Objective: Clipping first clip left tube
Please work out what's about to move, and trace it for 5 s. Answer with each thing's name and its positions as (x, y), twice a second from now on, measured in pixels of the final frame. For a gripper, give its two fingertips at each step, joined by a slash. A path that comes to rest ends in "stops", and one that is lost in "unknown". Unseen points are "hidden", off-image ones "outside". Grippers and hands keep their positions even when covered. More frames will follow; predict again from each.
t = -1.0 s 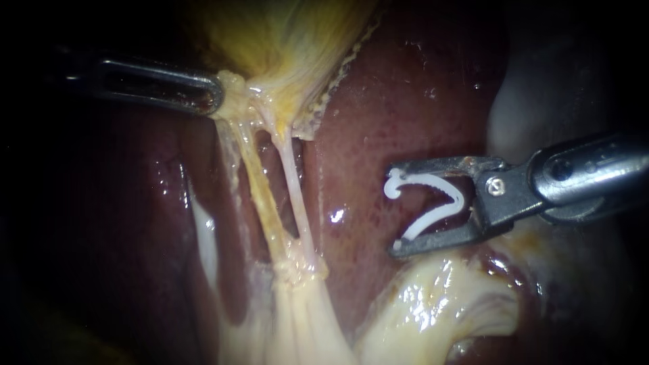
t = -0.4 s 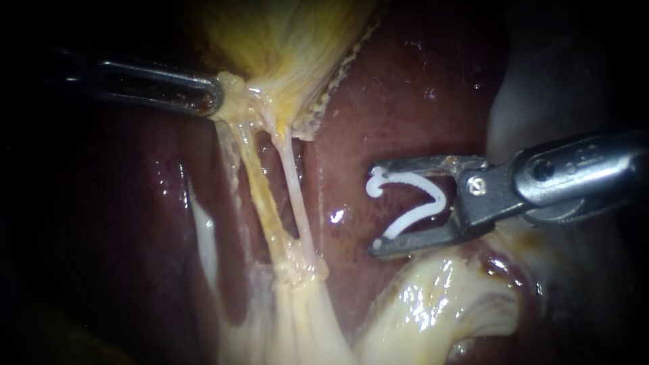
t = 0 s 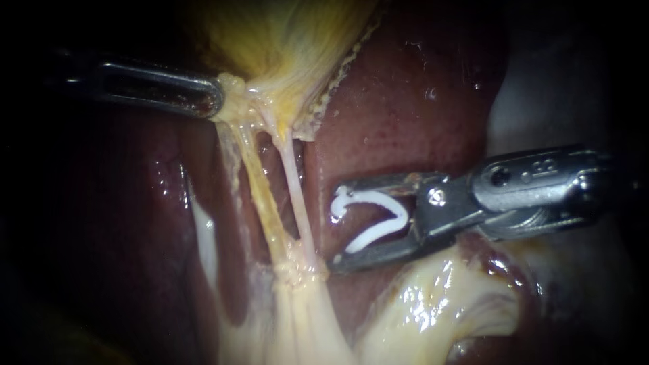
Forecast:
white surgical clip: (369, 216) (331, 224) (322, 225) (321, 223) (318, 221) (308, 218) (288, 224) (271, 249) (260, 271) (250, 274) (244, 273)
yellow tissue tube: (261, 197) (261, 197) (261, 197) (262, 197) (264, 196) (263, 194) (261, 193) (256, 201) (250, 209) (246, 210) (245, 209)
right gripper: (336, 191)/(331, 266) (301, 200)/(291, 272) (294, 203)/(284, 270) (293, 204)/(286, 266) (291, 202)/(284, 261) (280, 203)/(274, 256) (259, 217)/(256, 262) (240, 236)/(242, 290) (228, 257)/(227, 312) (222, 261)/(219, 309) (214, 263)/(213, 299)

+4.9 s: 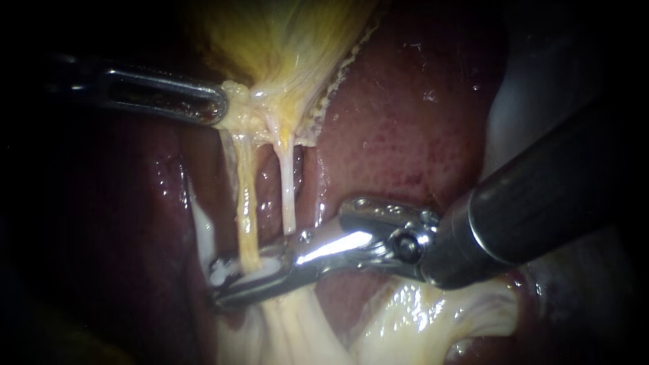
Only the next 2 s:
right gripper: (215, 262)/(214, 301) (209, 270)/(208, 291) (211, 270)/(212, 289) stops

